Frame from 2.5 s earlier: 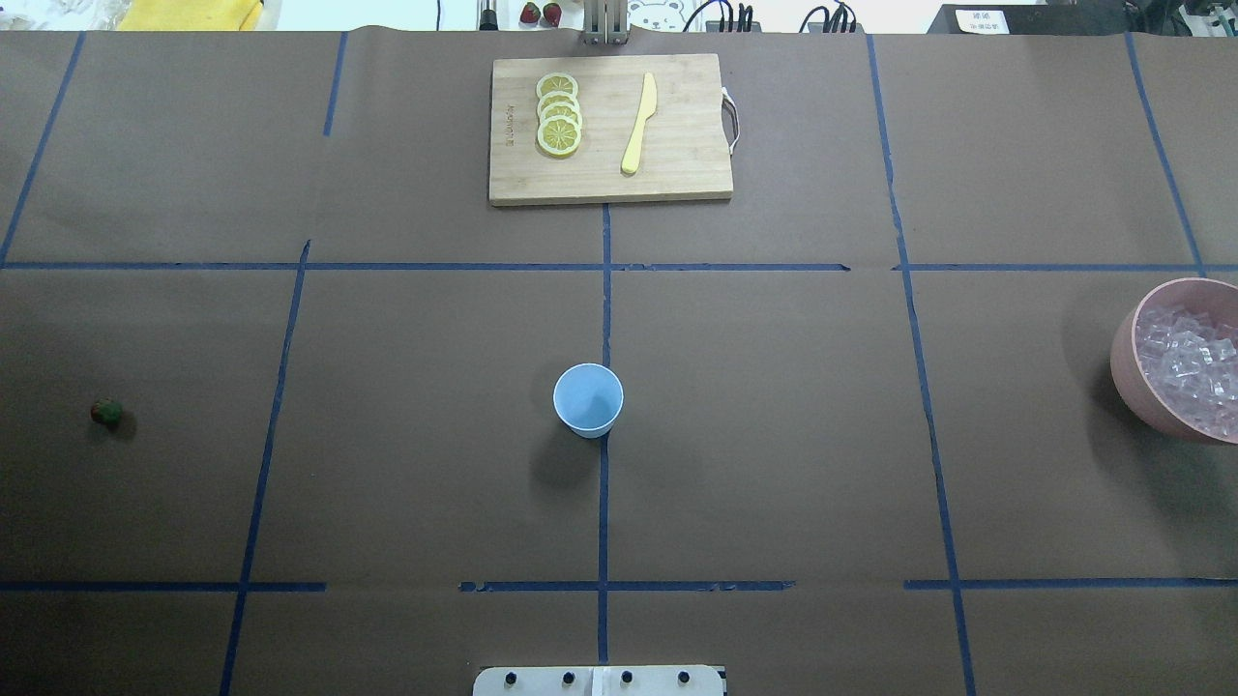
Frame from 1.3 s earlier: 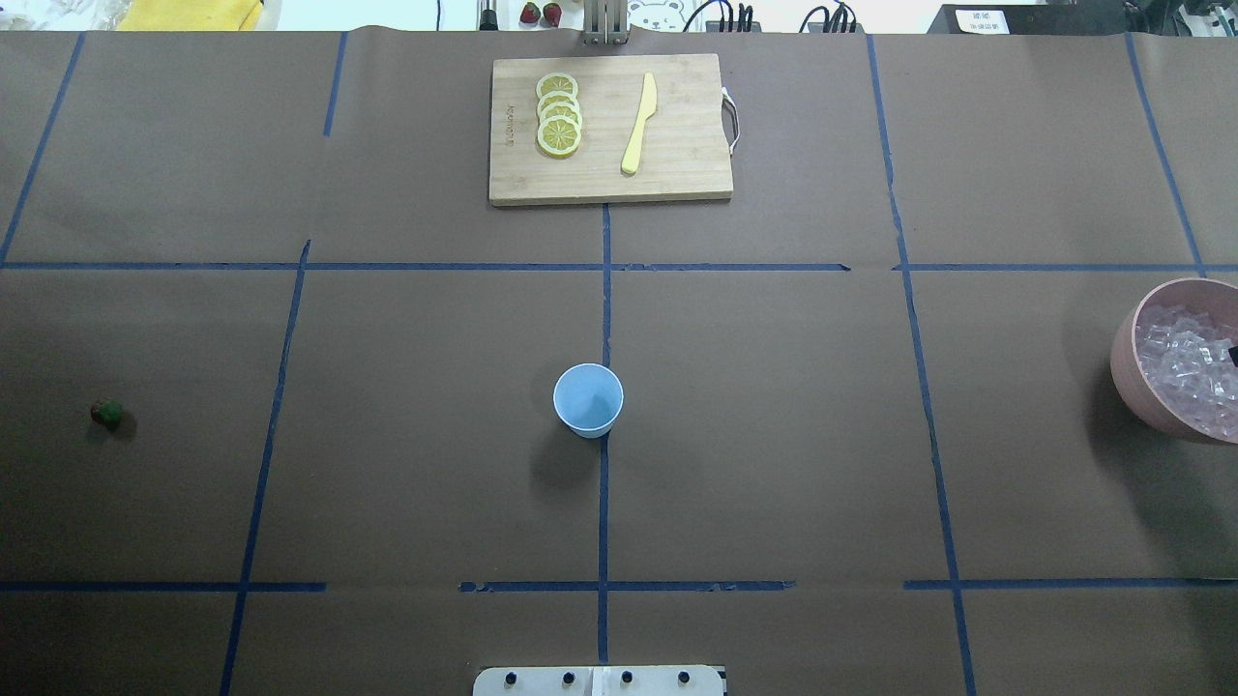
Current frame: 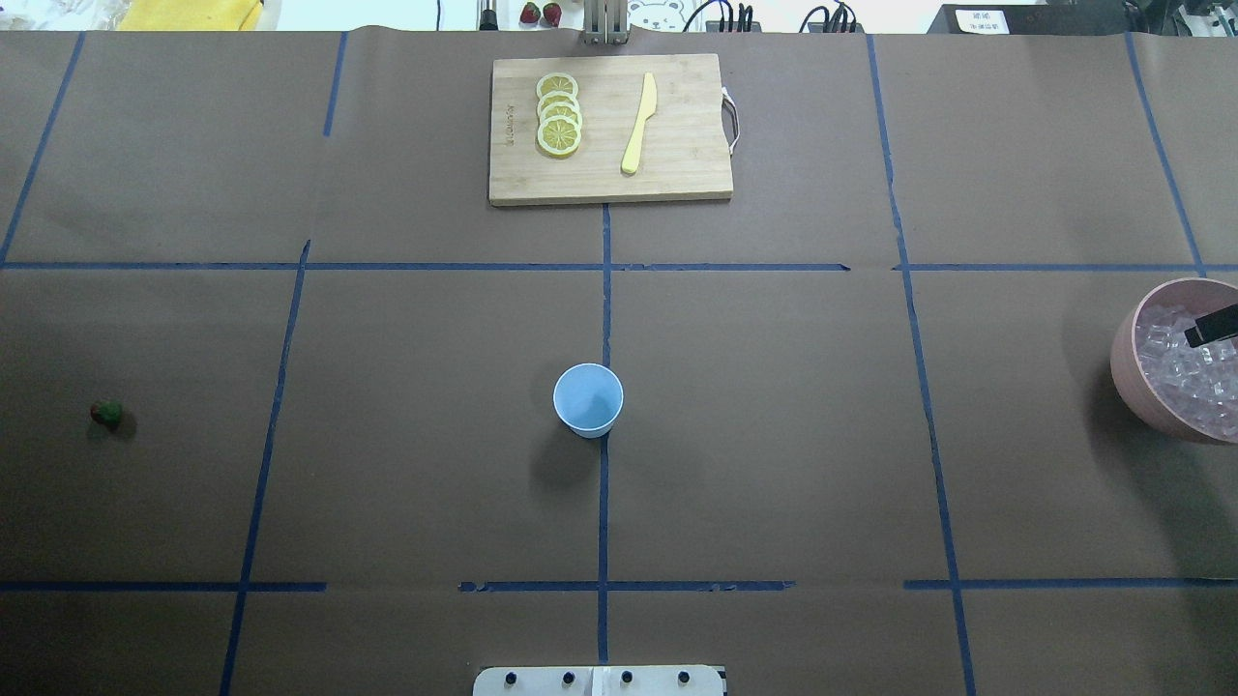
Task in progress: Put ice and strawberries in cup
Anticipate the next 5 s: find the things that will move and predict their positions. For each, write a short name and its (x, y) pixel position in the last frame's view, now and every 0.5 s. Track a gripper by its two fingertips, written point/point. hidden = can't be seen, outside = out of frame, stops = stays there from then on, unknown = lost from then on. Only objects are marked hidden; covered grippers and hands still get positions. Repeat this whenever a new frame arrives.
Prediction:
clear ice cube: (1201, 352) (1201, 352) (1201, 352) (1201, 352) (1208, 348) (1222, 321) (1163, 251) (950, 252) (745, 307) (613, 363) hidden
right gripper: (1192, 346)/(1186, 333) (1190, 351)/(1184, 337) (1194, 356)/(1188, 342) (1199, 356)/(1193, 342) (1206, 352)/(1200, 338) (1218, 323)/(1212, 309) (1153, 252)/(1151, 236) (942, 253)/(949, 240) (735, 305)/(745, 294) (603, 362)/(617, 352) (577, 386)/(591, 376)

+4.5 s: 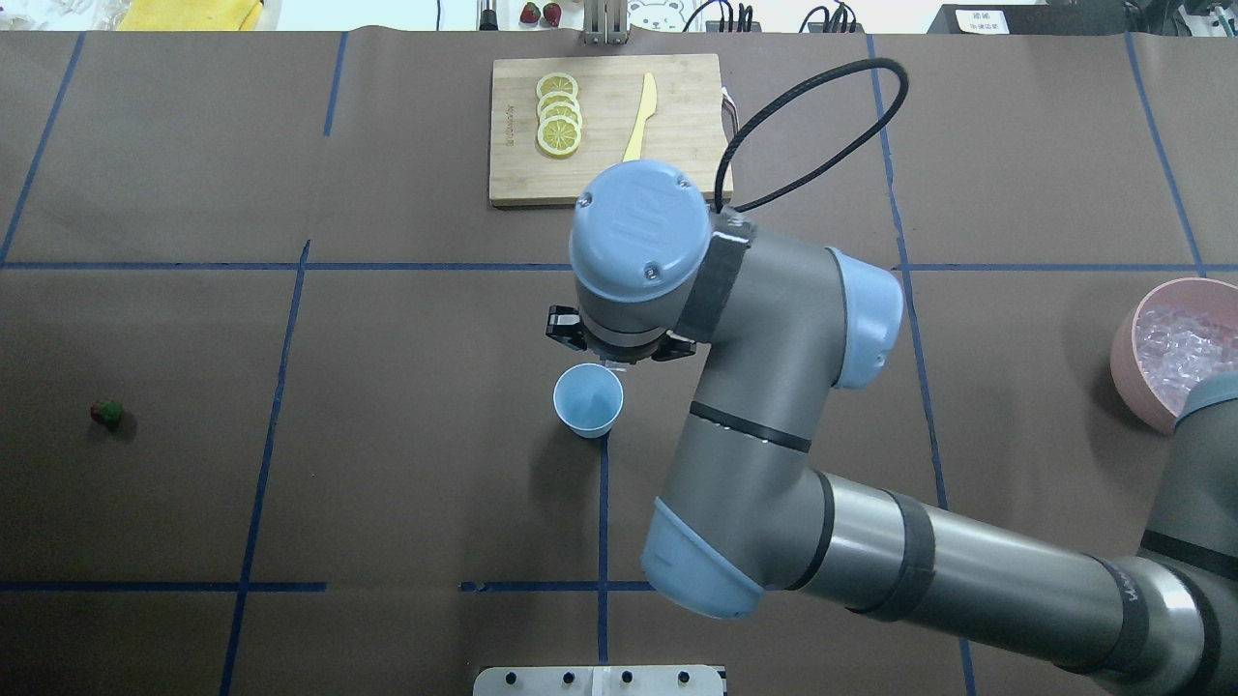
clear ice cube: (613, 363) hidden hidden (592, 414) stops
right gripper: (604, 362)/(617, 352) (578, 386)/(591, 376) (573, 395)/(588, 382) (596, 360)/(609, 346) (710, 303)/(709, 286) (969, 299)/(963, 284) (1156, 304)/(1146, 291) (1227, 326)/(1215, 313) (1208, 343)/(1197, 329) (1195, 352)/(1184, 339) (1188, 370)/(1177, 355)

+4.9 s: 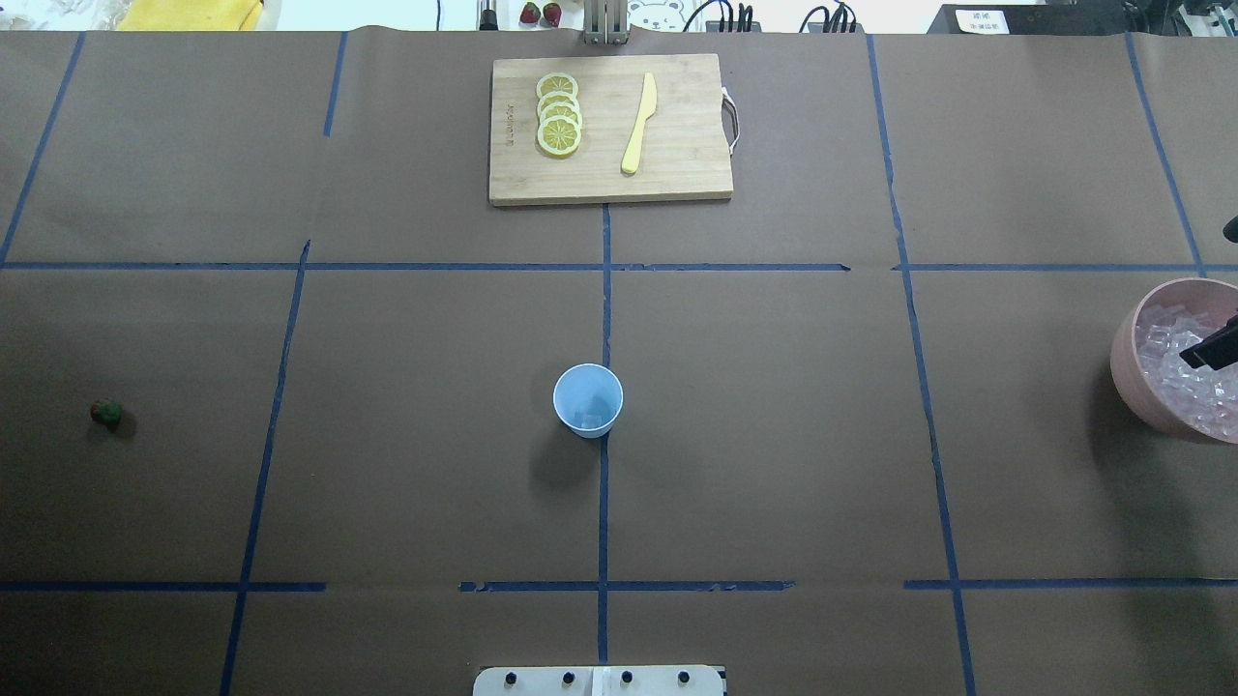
clear ice cube: (1182, 383) (1182, 383) (1182, 383) (1182, 383) (1183, 381) (1191, 371) (1190, 336) (1084, 278) (898, 266) (740, 315) (610, 371)
right gripper: (1192, 369)/(1180, 354) (1171, 376)/(1159, 361) (1164, 384)/(1152, 369) (1173, 392)/(1162, 378) (1179, 387)/(1169, 375) (1189, 374)/(1179, 362) (1187, 339)/(1178, 324) (1075, 280)/(1071, 266) (886, 268)/(895, 255) (728, 315)/(742, 303) (600, 369)/(615, 359)

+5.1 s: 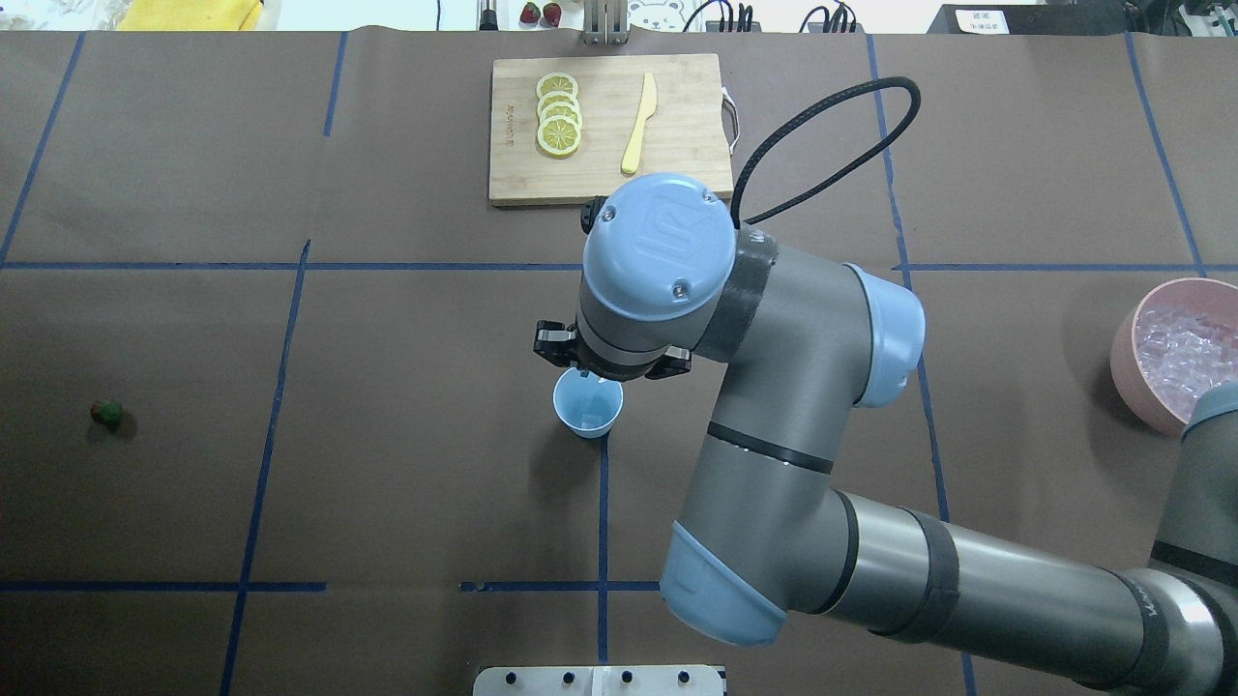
clear ice cube: (596, 377) hidden hidden (582, 418) stops
right gripper: (586, 375)/(602, 365) (577, 387)/(591, 376) (573, 395)/(587, 383) (598, 379)/(611, 363) (656, 340)/(660, 322) (714, 300)/(709, 281) (894, 269)/(885, 249) (1071, 289)/(1064, 272) (1217, 340)/(1208, 325) (1207, 353)/(1200, 338) (1197, 366)/(1193, 351)

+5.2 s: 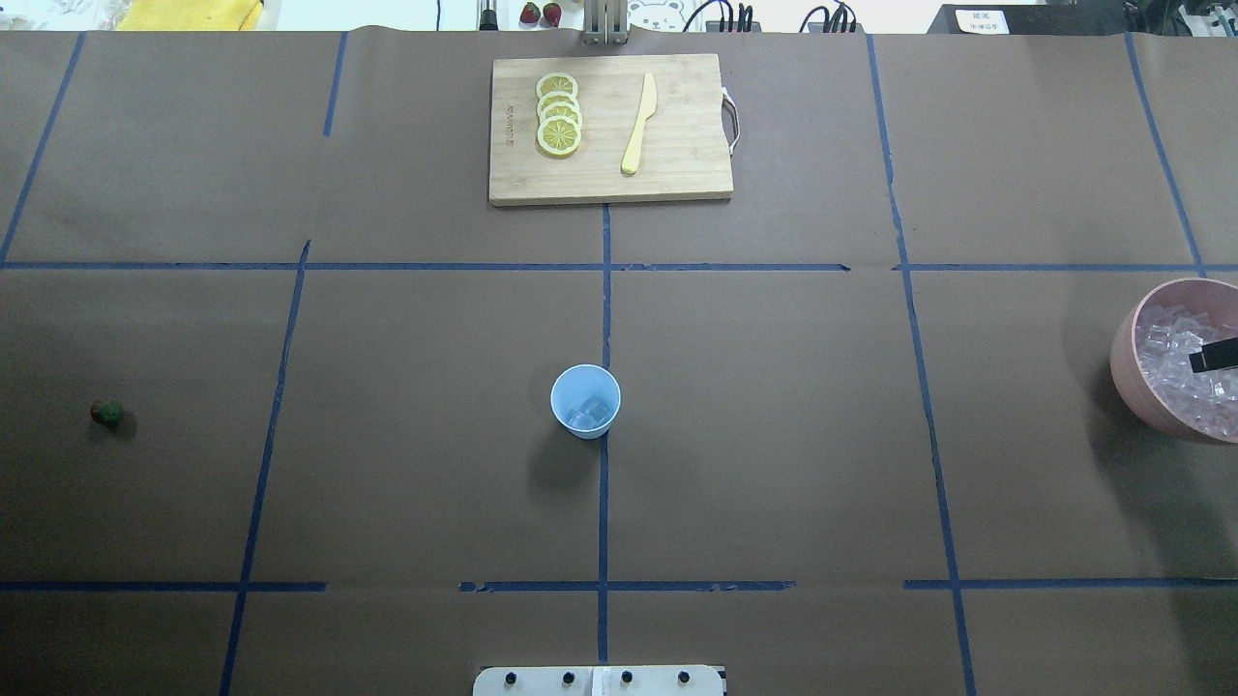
clear ice cube: (1211, 394) (1211, 394) (1211, 394) (1211, 394) (1211, 394) (1215, 387) (1220, 378) (1140, 333) (972, 274) (716, 311) (613, 325)
right gripper: (1194, 371)/(1190, 356) (1199, 382)/(1195, 366) (1196, 387)/(1192, 372) (1201, 397)/(1197, 382) (1206, 400)/(1202, 384) (1210, 391)/(1207, 376) (1215, 380)/(1211, 365) (1132, 335)/(1132, 320) (962, 276)/(969, 261) (704, 311)/(726, 304) (578, 339)/(605, 337)

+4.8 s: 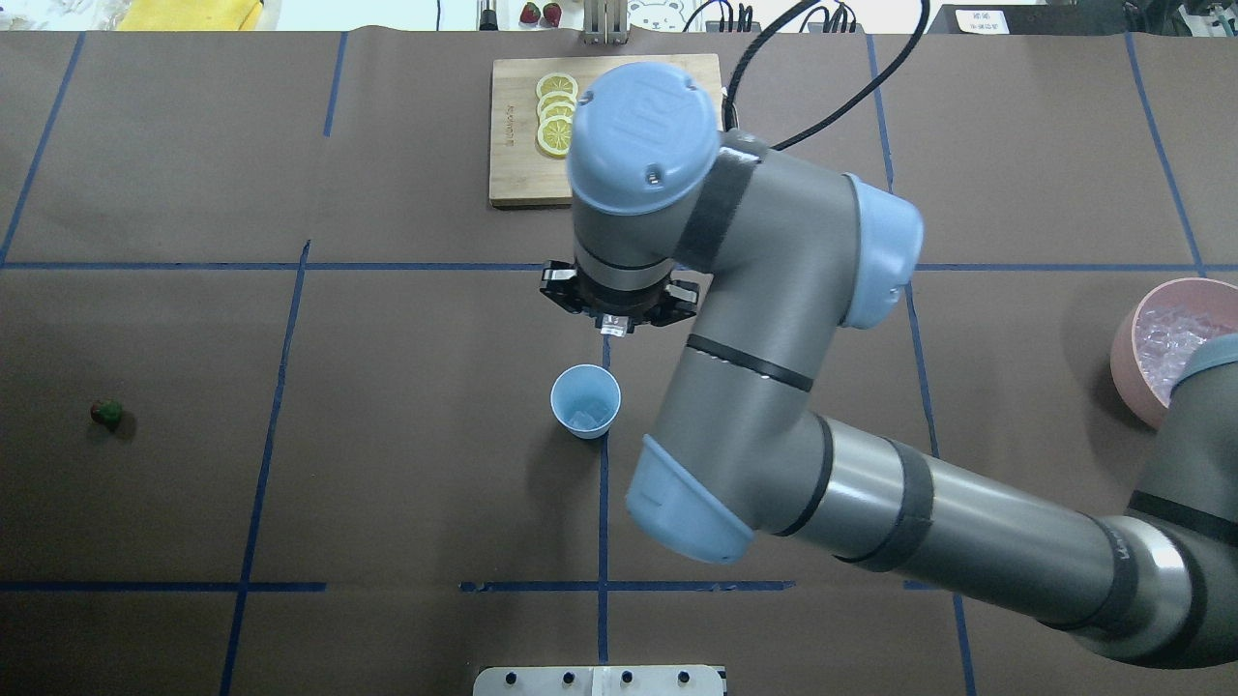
clear ice cube: (613, 325) hidden hidden (580, 402) stops
right gripper: (600, 325)/(629, 323) (551, 357)/(575, 354) (553, 377)/(577, 373) (550, 377)/(580, 371) (629, 296)/(657, 286) (836, 195)/(837, 176) (1101, 170)/(1095, 155) outside outside outside outside
left gripper: outside outside outside outside outside outside outside outside outside (43, 340)/(48, 325) (99, 369)/(104, 353)

